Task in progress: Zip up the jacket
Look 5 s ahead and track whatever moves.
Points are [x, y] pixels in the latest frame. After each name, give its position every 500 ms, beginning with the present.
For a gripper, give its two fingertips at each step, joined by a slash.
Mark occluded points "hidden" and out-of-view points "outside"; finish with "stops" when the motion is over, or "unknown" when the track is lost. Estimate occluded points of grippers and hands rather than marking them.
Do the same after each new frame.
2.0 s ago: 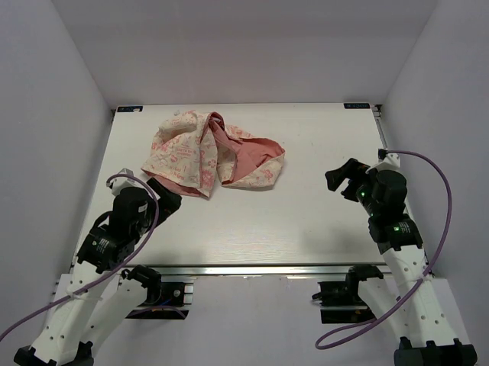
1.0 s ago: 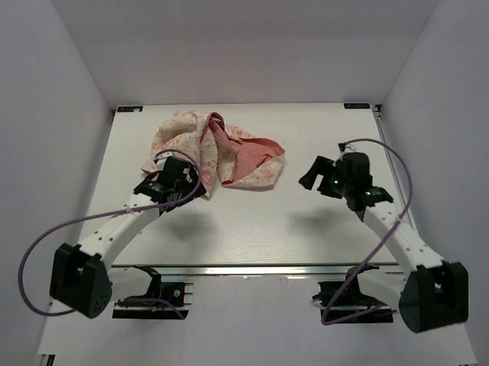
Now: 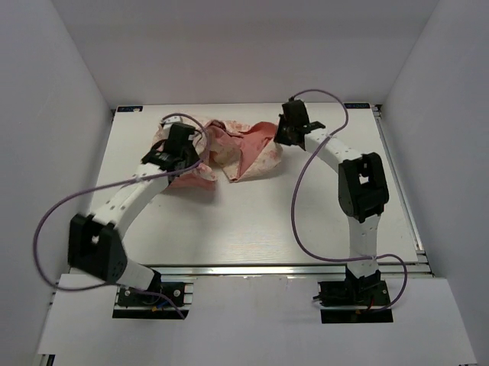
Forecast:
pink and cream patterned hooded jacket: [216, 150] [246, 173] [248, 197] [246, 197] [239, 187] [263, 187] [260, 187] [259, 187] [261, 186] [264, 178] [260, 174]
robot's left gripper: [194, 160]/[194, 160] [196, 240]/[205, 236] [212, 214]/[235, 212] [213, 184]/[234, 180] [207, 177]/[228, 172] [236, 204]/[257, 202] [237, 203]/[260, 202] [269, 224]/[280, 225] [244, 228]/[257, 229] [233, 215]/[254, 215] [204, 204]/[224, 201]
robot's right gripper: [277, 139]/[277, 139] [344, 86]/[345, 87] [318, 133]/[340, 137] [303, 193]/[324, 200] [294, 160]/[294, 160] [288, 128]/[303, 130] [300, 181]/[321, 183] [298, 217]/[318, 222] [308, 234]/[308, 234] [317, 209]/[319, 209] [319, 196]/[327, 197]

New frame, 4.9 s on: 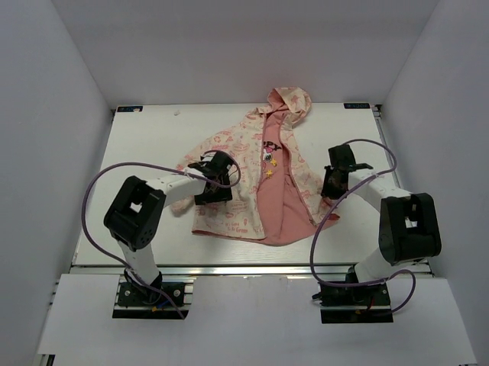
pink and cream patterned hooded jacket: [260, 174] [258, 175] [258, 175] [257, 171] [255, 164] [254, 172] [254, 172] [254, 171] stops
robot's left gripper: [205, 203]/[224, 200] [206, 204]/[230, 200] [214, 206]/[237, 202] [231, 192]/[252, 189] [226, 184]/[248, 180] [223, 194]/[245, 191] [252, 205]/[275, 208] [260, 201]/[282, 203] [260, 200]/[283, 202] [264, 198]/[286, 200] [267, 194]/[289, 195]
robot's right gripper: [324, 196]/[328, 197] [308, 192]/[322, 192] [305, 207]/[318, 206] [308, 205]/[310, 205] [305, 191]/[305, 191] [300, 213]/[300, 213] [304, 212]/[304, 212] [305, 212]/[308, 212] [302, 214]/[307, 214] [307, 209]/[307, 209] [314, 202]/[314, 202]

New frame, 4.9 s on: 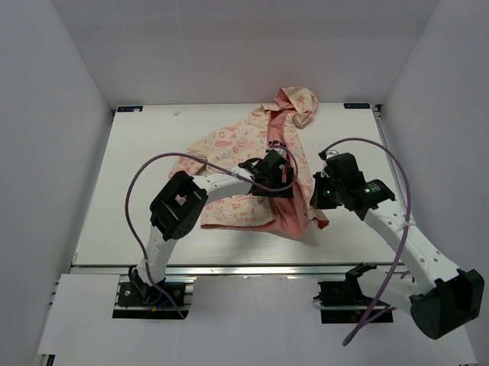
robot's left gripper: [267, 194]/[289, 196] [268, 192]/[290, 193] [255, 201]/[278, 201] [234, 212]/[258, 212] [229, 190]/[252, 188] [241, 197]/[263, 196] [245, 197]/[267, 195] [245, 197]/[267, 196] [245, 198]/[267, 196] [245, 199]/[267, 197] [246, 202]/[268, 202]
robot's right gripper: [311, 202]/[311, 202] [310, 207]/[310, 207] [303, 234]/[303, 234] [292, 228]/[292, 228] [326, 172]/[326, 172] [296, 179]/[296, 179] [286, 240]/[288, 240] [281, 235]/[296, 229] [285, 247]/[304, 241] [289, 242]/[289, 242] [285, 229]/[285, 229]

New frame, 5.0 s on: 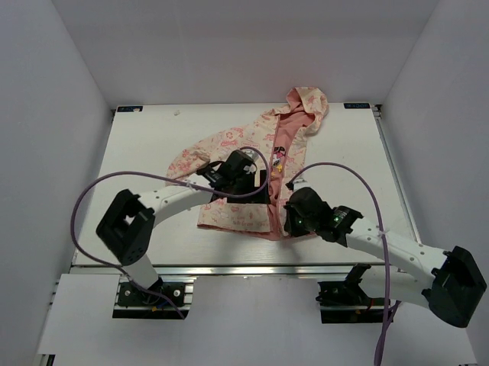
robot's left gripper: [247, 201]/[269, 202] [271, 208]/[283, 210] [286, 208]/[286, 208] [292, 212]/[292, 212] [280, 219]/[289, 220] [285, 224]/[285, 224] [286, 225]/[286, 225] [286, 225]/[286, 226] [267, 217]/[284, 220] [242, 228]/[262, 230] [243, 225]/[264, 228]
robot's right gripper: [285, 228]/[285, 228] [281, 224]/[281, 224] [282, 222]/[282, 222] [282, 225]/[282, 225] [288, 224]/[288, 224] [287, 219]/[287, 219] [285, 220]/[287, 220] [284, 219]/[284, 219] [292, 219]/[292, 219] [296, 219]/[296, 219] [297, 218]/[297, 218]

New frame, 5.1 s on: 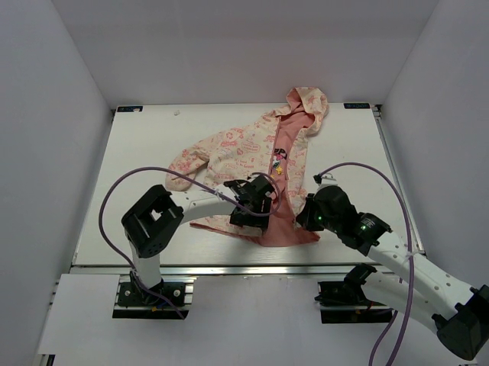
robot's left gripper: [243, 225]/[263, 228] [252, 226]/[263, 228] [254, 226]/[254, 226] [233, 226]/[234, 226] [222, 223]/[222, 223] [214, 225]/[214, 225] [239, 217]/[239, 217] [257, 193]/[257, 193] [261, 186]/[261, 186] stops
robot's right gripper: [297, 218]/[297, 218] [301, 220]/[301, 220] [310, 221]/[310, 221] [322, 220]/[322, 220] [327, 221]/[327, 221] [331, 222]/[331, 222] [301, 211]/[301, 211] [280, 197]/[280, 197] [274, 197]/[274, 197] [275, 193]/[275, 193] [274, 193]/[274, 193]

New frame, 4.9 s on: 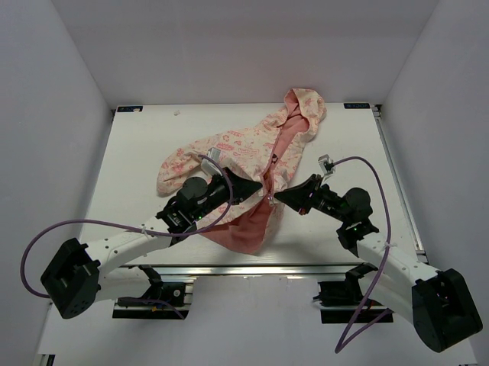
robot's left gripper: [261, 184]/[261, 184] [262, 184]/[262, 184] [264, 184]/[264, 184] [264, 184]/[264, 184] [266, 187]/[266, 187] [265, 187]/[265, 187] [269, 186]/[271, 186] [268, 189]/[271, 189] stops
robot's right gripper: [274, 193]/[274, 193] [274, 191]/[274, 191] [275, 190]/[275, 190] [275, 188]/[275, 188] [276, 187]/[276, 187] [276, 187]/[276, 187] [275, 187]/[275, 187] [276, 187]/[276, 187] [276, 185]/[276, 185] [277, 182]/[277, 182] [276, 178]/[276, 178]

